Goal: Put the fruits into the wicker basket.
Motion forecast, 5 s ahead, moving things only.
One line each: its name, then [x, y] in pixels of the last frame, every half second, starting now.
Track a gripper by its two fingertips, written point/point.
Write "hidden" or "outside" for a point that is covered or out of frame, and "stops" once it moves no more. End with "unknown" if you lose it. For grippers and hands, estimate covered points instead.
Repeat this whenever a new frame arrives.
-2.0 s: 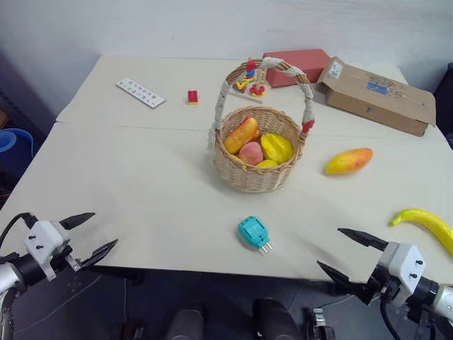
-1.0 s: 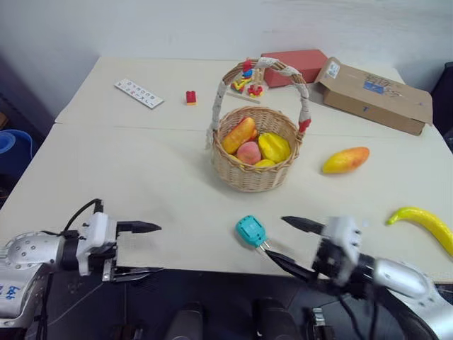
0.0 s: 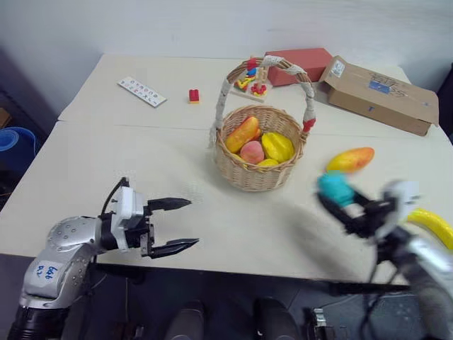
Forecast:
teal power plug: [336, 188] [433, 181] [445, 182] [440, 184] [437, 186] hidden [437, 181] hidden [435, 178] [435, 180] [431, 180]
yellow-red mango: [350, 160] [339, 155] [340, 155] [342, 156] [340, 156] [337, 154] [341, 154] [334, 151] [269, 132] [264, 137] [264, 142]
yellow banana: [431, 224] [423, 216] [425, 216] [427, 217] [425, 216] [421, 214] hidden [429, 215] [426, 213] stops
wicker basket: [260, 138] [247, 137] [249, 137] [252, 137] [249, 137] [246, 137] [250, 135] [253, 134] [249, 133] [250, 134] [248, 136]
left gripper: [192, 203]/[200, 239] [197, 184]/[207, 219] [181, 182]/[193, 214] [155, 185]/[169, 215] [144, 181]/[160, 210] [154, 173]/[171, 201] [165, 172]/[181, 203] [176, 169]/[190, 203] [178, 166]/[192, 199] [170, 167]/[186, 199] [173, 171]/[186, 203]
right gripper: [341, 183]/[316, 194] outside outside [403, 212]/[369, 236] [399, 191]/[366, 207] [367, 145]/[349, 155] [331, 140]/[332, 154] [323, 140]/[312, 146] [258, 123]/[247, 131] [294, 145]/[275, 168] outside

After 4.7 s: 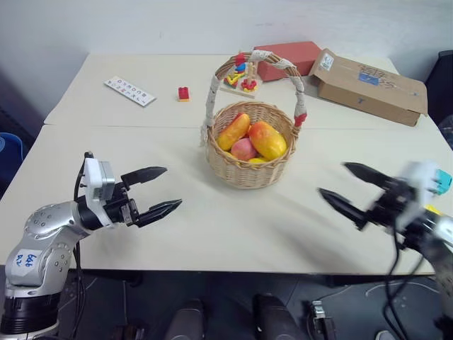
teal power plug: [437, 182] [427, 179] [422, 177] [424, 176] [426, 175] hidden [431, 176] [429, 175] [430, 176] [428, 175] [424, 172]
yellow-red mango: [268, 140] [261, 142] [257, 143] [259, 142] [260, 141] [262, 141] [263, 140] [263, 139] [269, 139] [319, 139] [380, 142]
yellow banana: [428, 215] [421, 212] [411, 208] [395, 202] [379, 195] [290, 153] [241, 136] [233, 143] [242, 142] [297, 141] [361, 145]
wicker basket: [252, 135] [245, 138] [241, 139] [242, 137] [243, 136] [246, 135] [248, 134] [246, 135] [254, 133] [306, 132] [367, 136]
left gripper: [167, 169]/[183, 200] [177, 172]/[189, 204] [184, 175]/[194, 208] [188, 178]/[199, 212] [193, 181]/[203, 217] [169, 168]/[186, 196] [161, 163]/[181, 188] [162, 161]/[181, 189] [166, 157]/[185, 185] [173, 154]/[191, 183] [169, 161]/[186, 190]
right gripper: [343, 164]/[319, 188] outside outside outside [369, 181]/[365, 192] [295, 136]/[283, 144] [273, 123]/[258, 138] [294, 125]/[275, 147] [303, 103]/[283, 113] [356, 108]/[348, 111] [424, 125]/[409, 133]

